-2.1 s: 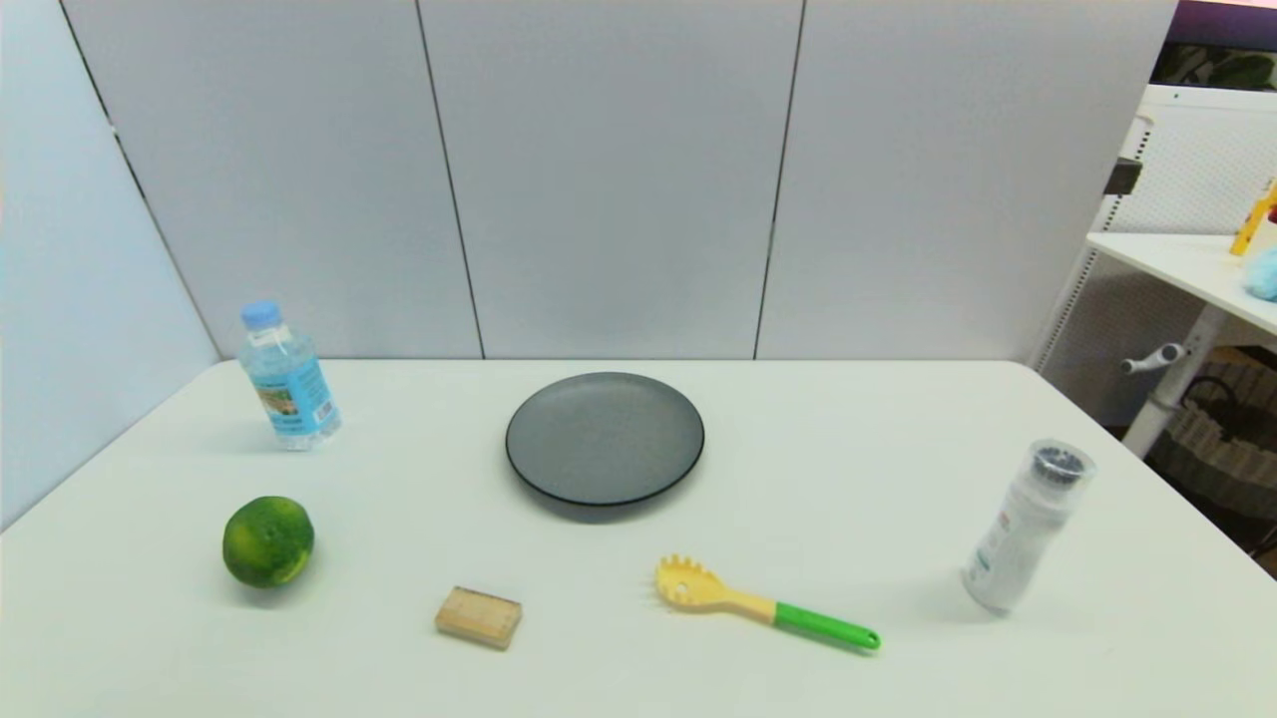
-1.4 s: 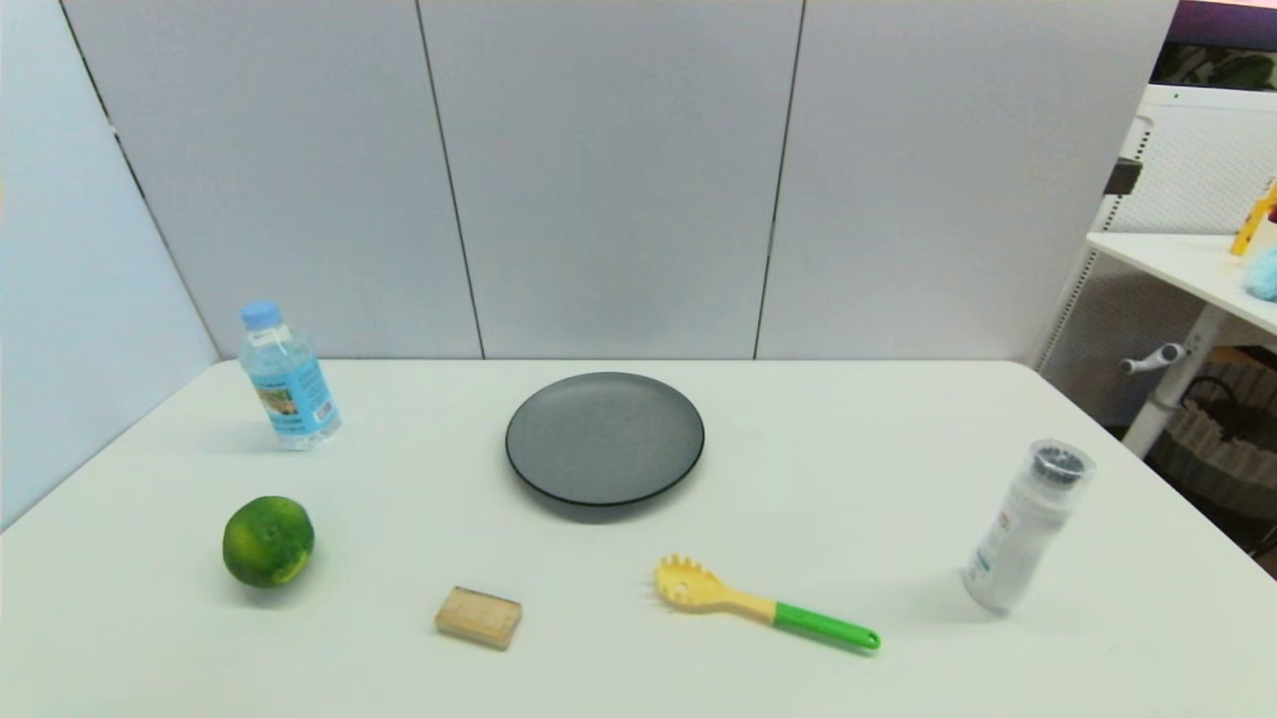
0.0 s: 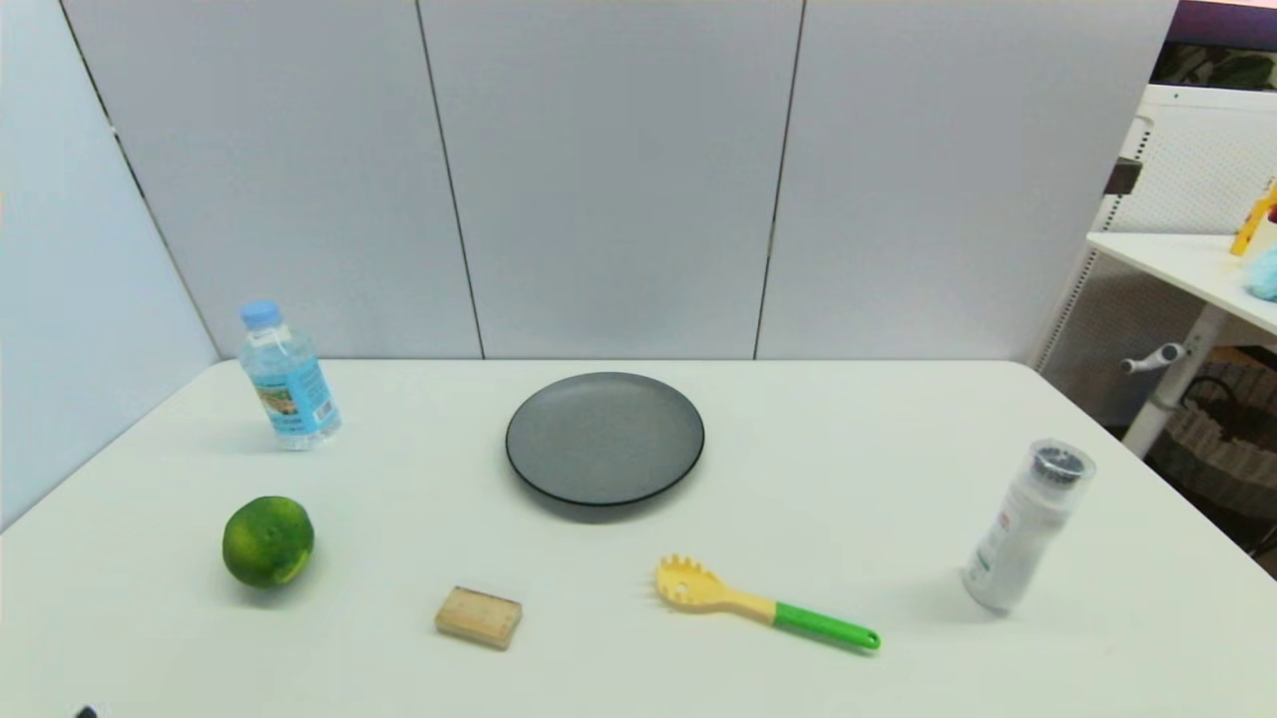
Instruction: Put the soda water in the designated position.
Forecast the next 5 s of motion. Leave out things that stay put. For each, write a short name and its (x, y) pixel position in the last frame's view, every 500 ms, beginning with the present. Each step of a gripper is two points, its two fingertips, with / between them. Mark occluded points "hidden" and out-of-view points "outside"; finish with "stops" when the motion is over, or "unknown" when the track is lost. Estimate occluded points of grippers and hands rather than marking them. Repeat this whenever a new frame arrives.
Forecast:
clear water bottle with blue cap and label: (289, 379) (289, 379) (289, 379) (289, 379) (289, 379) (289, 379) (288, 378) (286, 376) (283, 330) (365, 267) (511, 226)
robot's left gripper: outside outside outside/(116, 192) (178, 277)/(271, 280) (228, 336)/(309, 339) (259, 355)/(334, 359) (266, 349)/(338, 354) (284, 349)/(320, 352) (277, 308)/(313, 312) (342, 212)/(383, 217) (510, 191)/(564, 197)

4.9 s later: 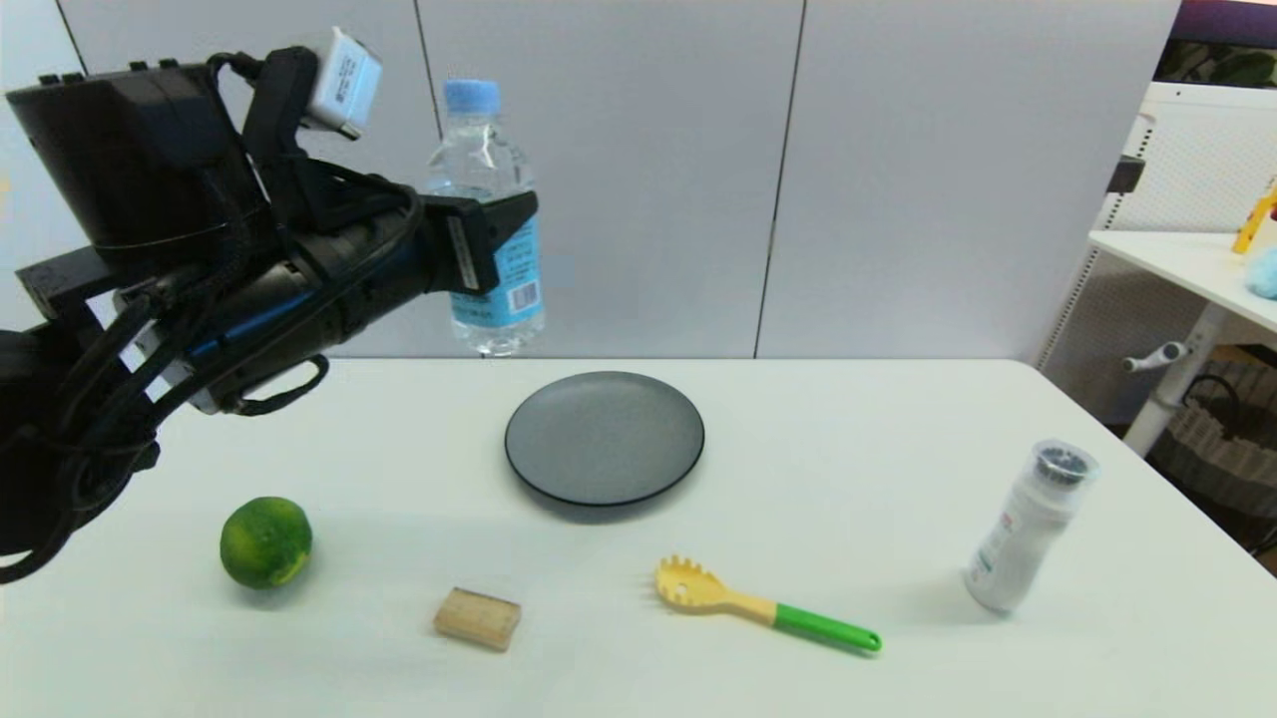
clear water bottle with blue cap and label: (487, 223) (662, 243) (752, 291) (771, 340) (748, 361) (744, 370) stops
robot's left gripper: (488, 192)/(539, 198) (667, 209)/(726, 221) (755, 263)/(807, 275) (773, 315)/(818, 328) (747, 332)/(787, 344) (739, 339)/(781, 351) (727, 334)/(794, 354) (714, 239)/(804, 256) (430, 13)/(551, 17) (84, 73)/(252, 86) outside/(136, 458)

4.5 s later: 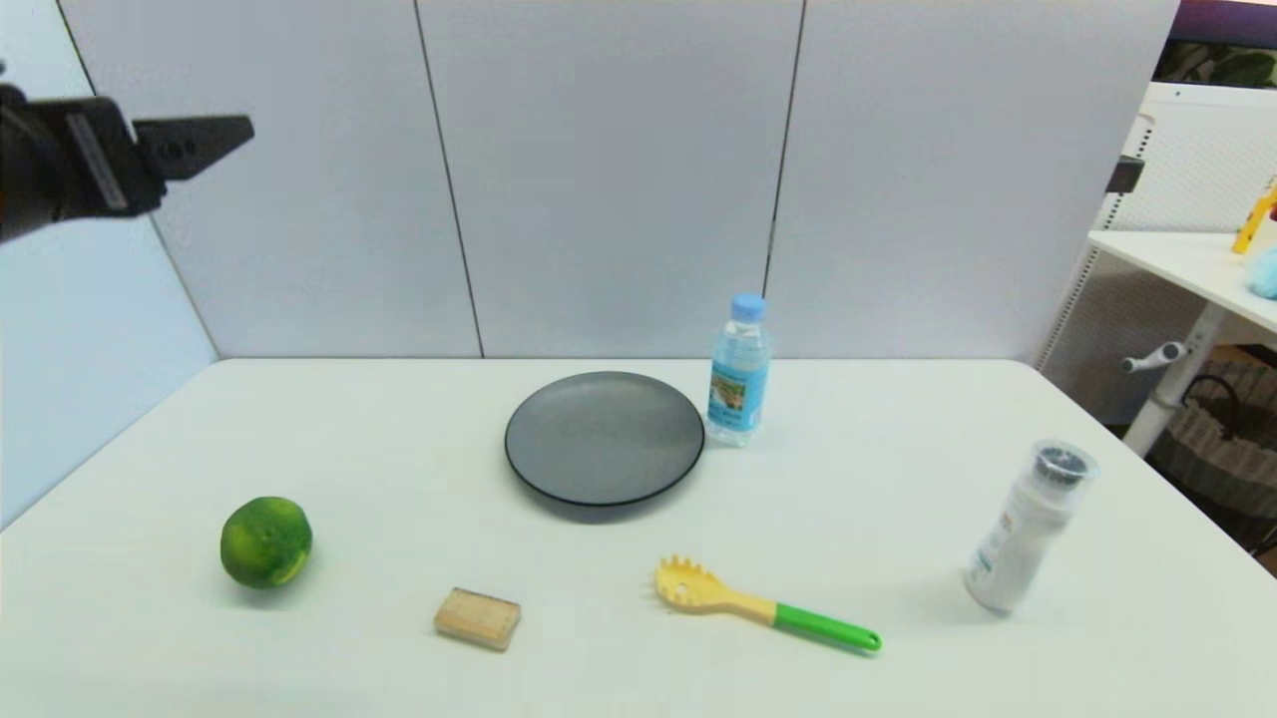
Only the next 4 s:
robot's left gripper: (75, 94)/(244, 108) outside/(129, 485) outside outside outside outside stops

